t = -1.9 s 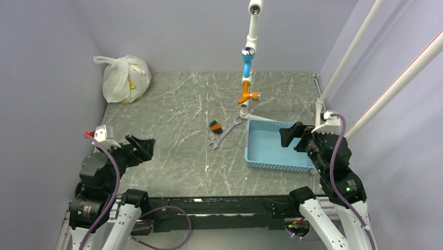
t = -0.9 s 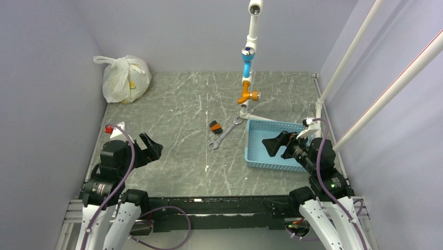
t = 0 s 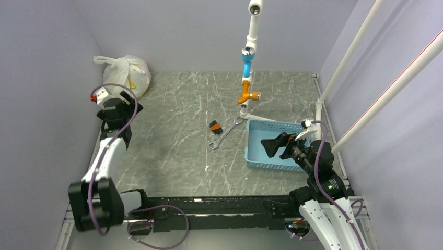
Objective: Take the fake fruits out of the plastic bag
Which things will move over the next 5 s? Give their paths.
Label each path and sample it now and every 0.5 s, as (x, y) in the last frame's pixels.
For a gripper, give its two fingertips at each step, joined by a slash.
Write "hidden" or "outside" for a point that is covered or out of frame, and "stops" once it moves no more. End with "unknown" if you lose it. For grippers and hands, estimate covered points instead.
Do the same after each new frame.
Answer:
white plastic bag: (127, 79) (127, 79) (127, 80) (132, 87) (159, 118) (185, 144) (191, 150) (190, 151) (190, 152) (191, 156) (190, 161)
robot's left gripper: (121, 114)/(136, 102) (111, 99)/(123, 88) (113, 95)/(120, 87) (126, 97)/(126, 97) (158, 125)/(158, 125) (187, 161)/(187, 161) (180, 166)/(190, 166) (179, 147)/(195, 147) (183, 141)/(199, 143) (188, 138)/(194, 139) (190, 151)/(190, 151)
robot's right gripper: (262, 140)/(279, 138) (263, 139)/(280, 137) (263, 139)/(280, 137) (262, 138)/(278, 138) (247, 148)/(259, 149) (231, 165)/(243, 162) (210, 176)/(224, 168) (208, 169)/(222, 162) (218, 168)/(232, 162) (221, 170)/(237, 164) (212, 173)/(228, 165)

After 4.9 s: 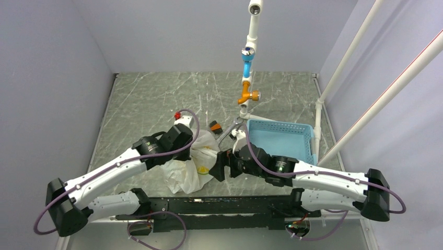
white plastic bag: (190, 161) (189, 167) (188, 172) (188, 171) (188, 170) (188, 169) (187, 169) stops
robot's left gripper: (189, 153)/(189, 153) (183, 162)/(183, 162) (183, 168)/(183, 168) (182, 167)/(182, 167) (180, 168)/(180, 168) (179, 170)/(179, 170) (166, 170)/(169, 170) (160, 152)/(179, 154) (164, 159)/(172, 160) (157, 158)/(157, 158) (156, 161)/(156, 161)
robot's right gripper: (210, 171)/(226, 164) (195, 156)/(204, 151) (185, 163)/(192, 151) (188, 163)/(192, 156) (187, 161)/(191, 153) (191, 152)/(192, 152) (198, 144)/(199, 144) (194, 151)/(195, 151) (196, 151)/(196, 150) (209, 143)/(210, 143) (185, 155)/(196, 142)

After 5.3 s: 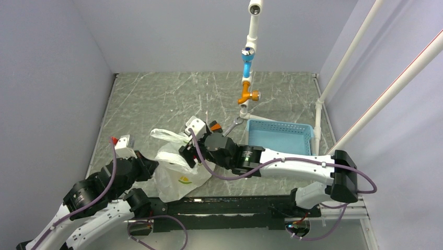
white plastic bag: (184, 167) (184, 168) (188, 166) (193, 156) (192, 150) (192, 153) (192, 152) (191, 146) (186, 139) (191, 150) (190, 150)
robot's left gripper: (158, 162)/(158, 162) (158, 164)/(158, 164) (153, 168)/(153, 168) (157, 146)/(157, 146) (152, 141)/(161, 140) (146, 136)/(168, 136) (158, 131)/(162, 131) (141, 110)/(141, 110) (142, 130)/(142, 130) (146, 141)/(146, 141) (146, 145)/(146, 145)
robot's right gripper: (180, 152)/(193, 137) (176, 139)/(182, 134) (213, 130)/(214, 130) (218, 124)/(219, 124) (217, 122)/(217, 122) (216, 124)/(216, 124) (218, 129)/(218, 128) (221, 116)/(221, 116) (217, 122)/(222, 120) (214, 144)/(228, 134) (187, 152)/(202, 148)

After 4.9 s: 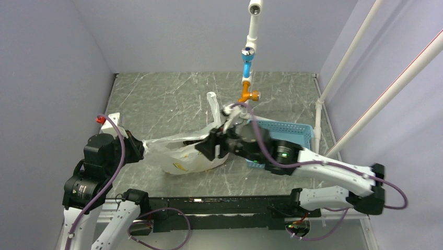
red fake fruit: hidden hidden hidden hidden hidden hidden hidden (211, 148) (205, 151) (201, 149) (202, 148)
robot's left gripper: (146, 143)/(146, 143) (147, 146)/(147, 146) (147, 148)/(147, 148) (124, 146)/(145, 146) (159, 117)/(176, 128) (185, 126)/(193, 138) (186, 131)/(198, 147) (175, 128)/(175, 128) (147, 126)/(147, 126) (155, 131)/(155, 131) (156, 129)/(156, 129)
robot's right gripper: (196, 146)/(206, 138) (192, 144)/(210, 150) (200, 143)/(211, 149) (206, 153)/(207, 153) (202, 153)/(203, 153) (203, 153)/(203, 153) (208, 153)/(208, 153) (211, 155)/(212, 155) (221, 155)/(223, 155) (202, 160)/(217, 152) (172, 147)/(184, 135)

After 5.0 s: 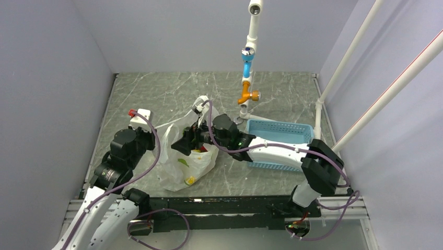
white plastic bag: (186, 151) (185, 151) (186, 146) (186, 146) (188, 147) (187, 146) (188, 147) (192, 151) (196, 155) stops
yellow fake bananas: (192, 155) hidden (189, 158) (190, 159) (192, 158) (189, 160) (189, 160) (188, 164) (199, 163) stops
dark fake grapes: hidden hidden (183, 148) (185, 148) (185, 147) (183, 148) (183, 148) (181, 149) (192, 148) (194, 151) hidden
robot's left gripper: (156, 129)/(156, 129) (153, 126)/(153, 126) (155, 123)/(155, 123) (159, 130)/(159, 130) (158, 125)/(158, 125) (154, 122)/(154, 122) (157, 121)/(157, 121) (172, 126)/(172, 126) (174, 128)/(174, 128) (178, 131)/(178, 131) (180, 132)/(180, 132)
robot's right gripper: (171, 147)/(182, 135) (167, 146)/(167, 146) (178, 182)/(178, 181) (169, 207)/(171, 203) (178, 209)/(189, 191) (202, 207)/(212, 186) (205, 166)/(209, 162) (188, 154)/(190, 151) (209, 158)/(218, 153) (195, 151)/(212, 142) (195, 147)/(210, 137)

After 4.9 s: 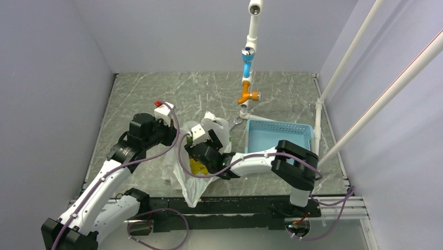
robot's left gripper: (179, 131)/(179, 131) (180, 132)/(180, 132) (179, 132)/(179, 132) (179, 132)/(179, 132) (179, 132)/(179, 132) (186, 134)/(186, 134) (190, 139)/(190, 139) (189, 143)/(189, 143) (185, 142)/(185, 142) stops
robot's right gripper: (195, 147)/(210, 137) (196, 146)/(209, 138) (193, 140)/(203, 134) (183, 150)/(192, 144) (190, 149)/(200, 143) (198, 159)/(210, 150) (190, 163)/(202, 152) (190, 165)/(203, 151) (194, 165)/(205, 153) (191, 160)/(202, 150) (196, 160)/(209, 150)

